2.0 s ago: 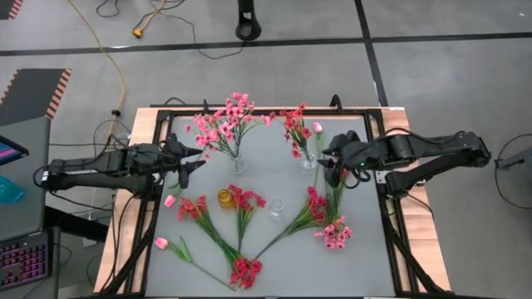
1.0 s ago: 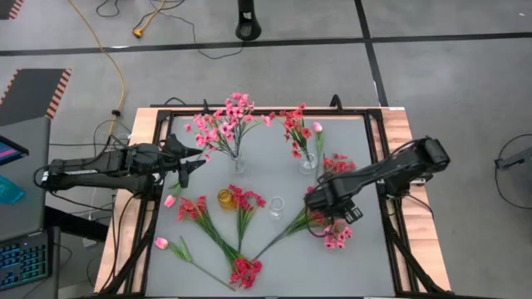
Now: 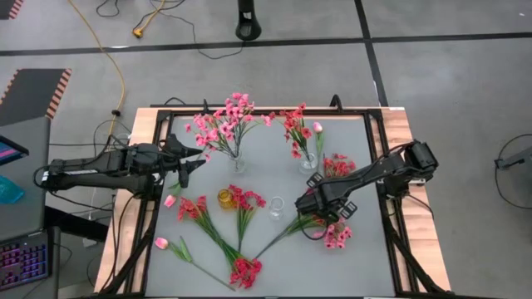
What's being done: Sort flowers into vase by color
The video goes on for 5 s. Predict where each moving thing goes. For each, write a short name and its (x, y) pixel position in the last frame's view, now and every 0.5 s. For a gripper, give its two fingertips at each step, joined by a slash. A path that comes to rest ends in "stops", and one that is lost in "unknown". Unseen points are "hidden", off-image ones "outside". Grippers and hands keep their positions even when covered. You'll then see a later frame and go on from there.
pink flower bunch: (333, 219) (333, 219) (333, 219) (328, 217) (323, 218) (315, 211) (303, 197) (300, 170) (274, 161) (253, 153) (249, 146)
coral red flower bunch: (336, 187) (336, 187) (338, 188) (349, 194) (355, 200) (357, 207) stops
robot's left gripper: (203, 152)/(206, 161) (203, 153)/(206, 161) (203, 153)/(206, 161) (203, 153)/(206, 161) (203, 153)/(206, 161) (203, 153)/(206, 161) (205, 153)/(208, 161) (211, 156)/(212, 165) (215, 158)/(216, 167) stops
robot's right gripper: (337, 197)/(329, 190) (338, 203)/(329, 197) (338, 204)/(329, 199) (335, 202)/(334, 201) (333, 203)/(332, 202) (331, 207)/(330, 206) (318, 194)/(318, 192) (298, 176)/(297, 173) (264, 156)/(264, 154) (248, 149)/(248, 146) (248, 145)/(248, 143)

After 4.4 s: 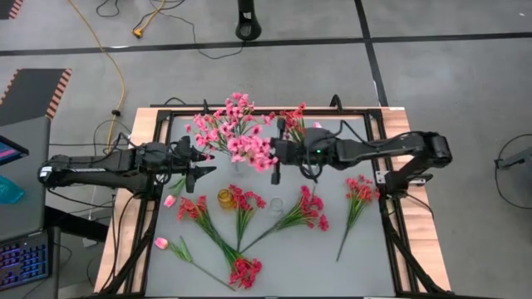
pink flower bunch: (254, 154) (250, 147) (247, 142) (249, 145) (249, 144) (251, 142) (253, 144) (256, 144) (256, 146) (247, 150) (245, 150)
robot's left gripper: (215, 158)/(216, 167) (215, 158)/(216, 167) (215, 158)/(216, 167) (215, 158)/(216, 167) (215, 158)/(216, 167) (215, 158)/(216, 167) (215, 158)/(216, 167) (215, 159)/(216, 168) (215, 159)/(216, 168) (220, 165)/(220, 175) (241, 163)/(243, 174)
robot's right gripper: (249, 149)/(249, 147) (247, 145)/(248, 143) (247, 142)/(248, 139) (247, 147)/(247, 145) (248, 149)/(248, 146) (248, 147)/(249, 144) (250, 152)/(253, 141) (261, 146)/(265, 131) (250, 154)/(254, 140) (248, 158)/(252, 144) (248, 158)/(252, 144)

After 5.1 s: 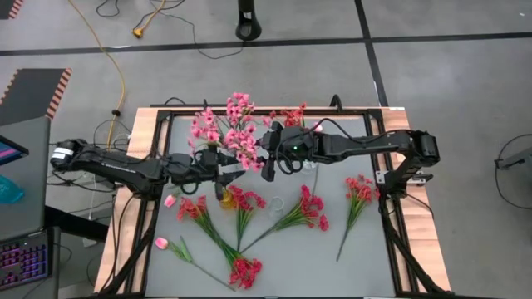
coral red flower bunch: (357, 207) (357, 207) (357, 207) (357, 207) (357, 207) (357, 207) (357, 207) (357, 207) (354, 206) (343, 202) (335, 180)
robot's left gripper: (243, 160)/(245, 171) (241, 151)/(245, 160) (239, 152)/(242, 162) (236, 166)/(238, 177) stops
robot's right gripper: (248, 158)/(252, 144) (256, 167)/(258, 152) (278, 172)/(279, 156) (310, 191)/(312, 176) (341, 199)/(354, 192) (344, 212)/(359, 208) (351, 211)/(366, 209) (352, 209)/(366, 210) (350, 210)/(360, 210) (345, 205)/(347, 205) (331, 185)/(333, 184)

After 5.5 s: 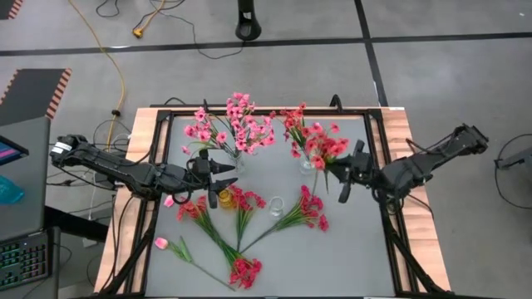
coral red flower bunch: (324, 153) (323, 136) (324, 128) (314, 130) (310, 131) (308, 133) (306, 134) stops
robot's right gripper: (321, 161)/(322, 159) (316, 141)/(317, 138) (316, 132)/(317, 130) (309, 138)/(310, 136) (308, 140)/(309, 137) (307, 146)/(312, 136) (315, 149)/(321, 138) (325, 137)/(335, 131) (318, 146)/(328, 142) (315, 151)/(325, 148) (321, 151)/(326, 149)

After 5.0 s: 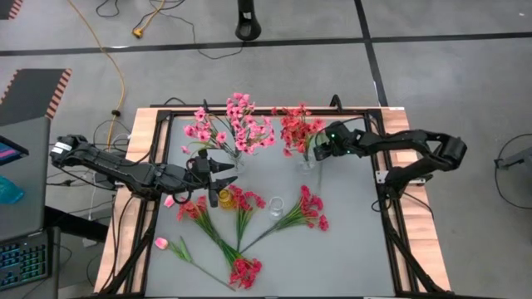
pink tulip: (320, 152) (327, 149) (334, 145) (334, 138) (337, 142) (325, 161) (312, 175) (300, 185) (289, 190) (281, 185) (278, 189)
robot's right gripper: (321, 151)/(326, 149) (331, 149)/(332, 149) (335, 144)/(336, 144) (332, 137)/(333, 136) (335, 141)/(335, 140) (320, 162)/(319, 160) (307, 175)/(307, 173) (292, 185)/(291, 184) (283, 192)/(283, 188) (279, 186)/(279, 180) (281, 192)/(281, 177)

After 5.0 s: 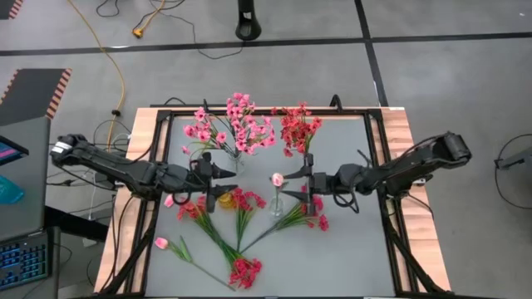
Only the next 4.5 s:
pink tulip: (278, 189) (278, 178) stops
crimson flower bunch: (234, 258) (234, 258) (234, 258) (234, 258) (234, 258) (234, 258) (237, 254) (239, 243) (229, 213) (218, 184)
coral red flower bunch: (204, 223) (204, 223) (204, 223) (204, 223) (204, 223) (202, 224) (196, 231) (190, 240) stops
robot's left gripper: (236, 176)/(238, 186) (226, 194)/(227, 204) (225, 229)/(225, 239) (232, 243)/(229, 254) (231, 247)/(227, 258) (231, 247)/(227, 257) (231, 249)/(231, 250) (237, 242)/(237, 242) (236, 201)/(236, 201) (216, 186)/(216, 187)
robot's right gripper: (281, 192)/(281, 177) (299, 188)/(298, 174) stops

